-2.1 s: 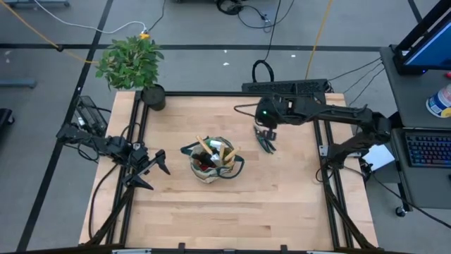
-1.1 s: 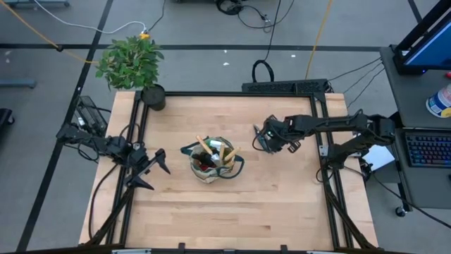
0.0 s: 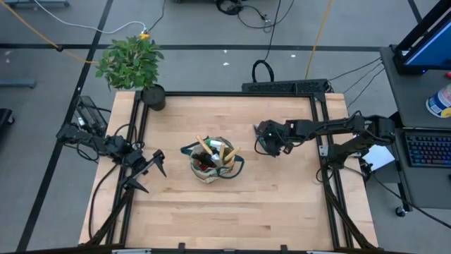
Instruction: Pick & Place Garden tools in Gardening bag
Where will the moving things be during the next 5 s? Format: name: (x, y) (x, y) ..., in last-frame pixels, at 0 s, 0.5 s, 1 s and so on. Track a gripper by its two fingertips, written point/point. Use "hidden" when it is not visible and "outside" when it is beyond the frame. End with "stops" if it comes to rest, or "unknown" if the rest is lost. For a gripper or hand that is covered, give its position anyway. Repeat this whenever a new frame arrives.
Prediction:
robot's right gripper: (267, 140)/(264, 138) (263, 141)/(261, 139) (262, 144)/(259, 143) (260, 141)/(258, 140) (264, 141)/(262, 141) (264, 144)/(261, 144) (262, 145)/(259, 145) (261, 148)/(258, 148) (258, 149)/(255, 148) (258, 150)/(257, 148) (255, 146)/(254, 144)

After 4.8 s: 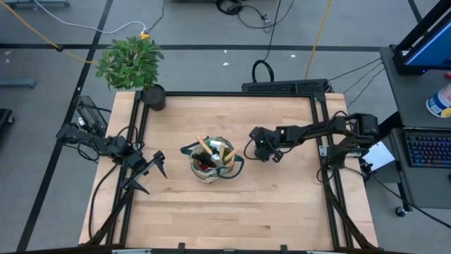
green-handled pruning shears: (265, 145) (263, 143) (260, 137) (257, 129) (246, 134) (234, 143) (228, 148) stops
robot's right gripper: (257, 148)/(256, 147) (254, 141)/(253, 139) (252, 133)/(252, 131) (252, 121)/(252, 118) (244, 124)/(244, 121) (228, 134)/(228, 132) (223, 140)/(223, 138) (221, 143)/(221, 141) (221, 142)/(221, 139) (221, 144)/(221, 142) (221, 146)/(221, 141)

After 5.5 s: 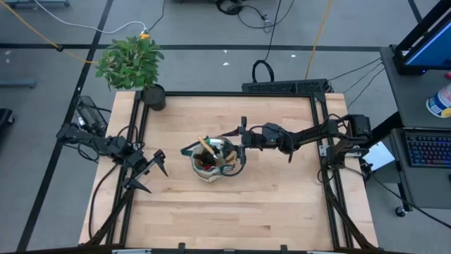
robot's left gripper: (167, 177)/(151, 193) (167, 177)/(151, 193) (167, 177)/(151, 193) (167, 177)/(151, 193) (167, 177)/(151, 193) (167, 177)/(151, 193) (167, 177)/(150, 193) (166, 178)/(149, 194) (168, 172)/(153, 189) (176, 161)/(164, 179) (180, 153)/(173, 171)
robot's right gripper: (221, 144)/(221, 136) (222, 148)/(222, 140) (224, 150)/(224, 142) (229, 150)/(229, 142) (229, 153)/(229, 145) (235, 149)/(235, 141) (246, 141)/(246, 138) (259, 134)/(259, 134) (274, 134)/(274, 134) (282, 133)/(282, 133) (283, 132)/(283, 132)

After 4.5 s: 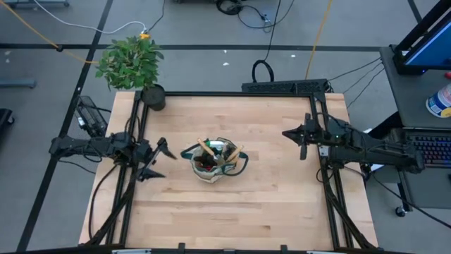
robot's left gripper: (176, 161)/(164, 179) (180, 153)/(173, 171) stops

